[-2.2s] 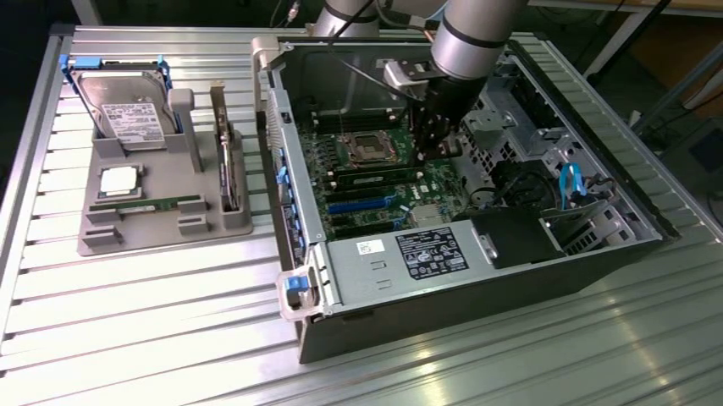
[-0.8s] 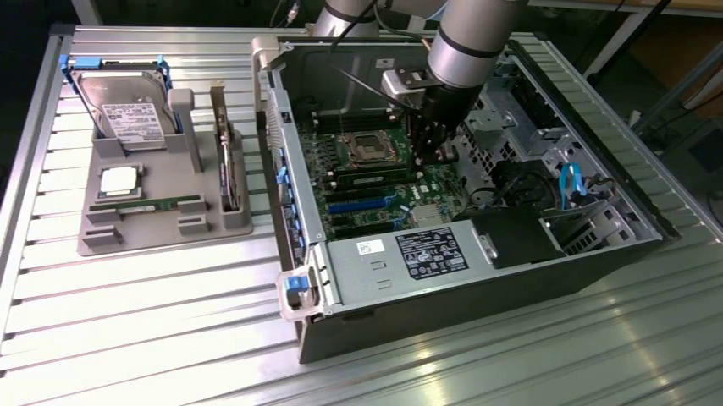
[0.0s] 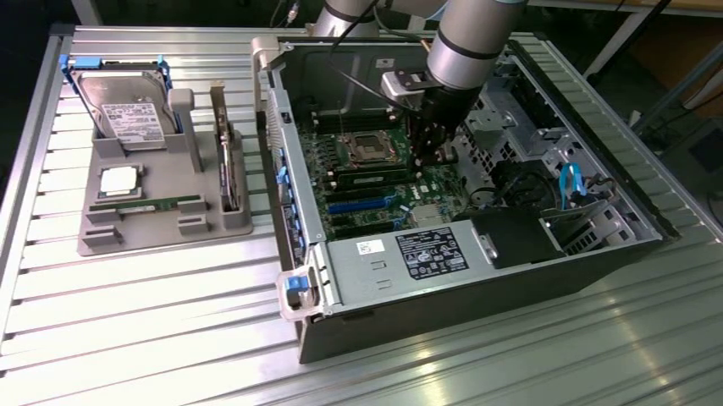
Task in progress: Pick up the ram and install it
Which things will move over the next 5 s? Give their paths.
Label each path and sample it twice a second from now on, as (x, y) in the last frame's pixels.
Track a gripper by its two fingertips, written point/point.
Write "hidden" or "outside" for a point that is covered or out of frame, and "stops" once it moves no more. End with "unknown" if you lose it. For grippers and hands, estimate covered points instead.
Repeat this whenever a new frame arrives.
black robot gripper: (410, 173)/(409, 169) (411, 172)/(409, 168) (411, 171)/(410, 167) (413, 168)/(412, 164) (414, 165)/(413, 161) (411, 165)/(410, 161) (403, 166)/(402, 162) (394, 167)/(393, 164) (389, 167)/(388, 164) (386, 167)/(385, 164) (383, 168)/(382, 165)

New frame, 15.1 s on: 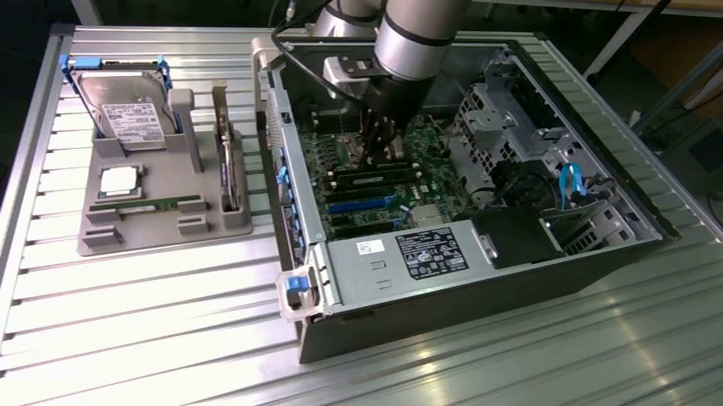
black robot gripper: (363, 169)/(361, 166) (363, 171)/(361, 168) (362, 175)/(361, 171) (361, 176)/(360, 173) (361, 177)/(360, 174) (360, 173)/(359, 170) (362, 171)/(361, 168) (369, 170)/(368, 167) (384, 169)/(383, 166) (397, 169)/(396, 165) (410, 167)/(409, 164)

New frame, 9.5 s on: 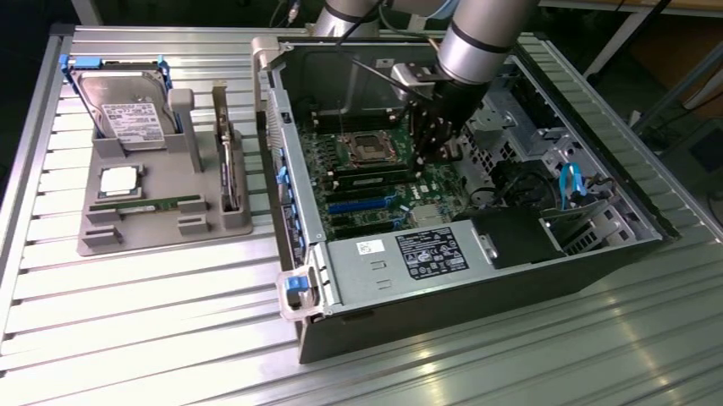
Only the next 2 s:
black robot gripper: (411, 170)/(410, 167) (412, 167)/(411, 163) (413, 163)/(412, 159) (415, 157)/(413, 154) (416, 152)/(415, 149)

